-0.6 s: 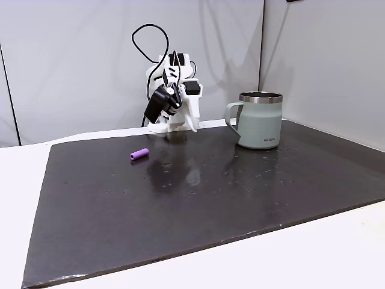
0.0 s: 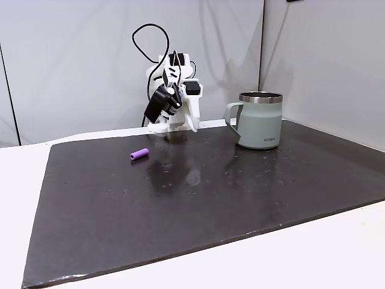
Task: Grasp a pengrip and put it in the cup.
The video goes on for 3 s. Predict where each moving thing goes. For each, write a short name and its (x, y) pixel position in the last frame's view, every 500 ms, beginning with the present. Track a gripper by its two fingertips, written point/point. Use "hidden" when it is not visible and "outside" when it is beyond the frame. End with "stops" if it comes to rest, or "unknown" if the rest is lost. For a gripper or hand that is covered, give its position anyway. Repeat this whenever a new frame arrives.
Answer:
purple pen grip: (140, 154) (140, 154) (140, 154) (140, 154) (138, 154) (148, 141) (178, 109)
white robot gripper: (194, 131)/(196, 131) (177, 119)/(179, 119) (160, 118)/(165, 118) (144, 133)/(155, 135) (132, 148)/(145, 150) (143, 142)/(150, 144) (175, 109)/(179, 111)

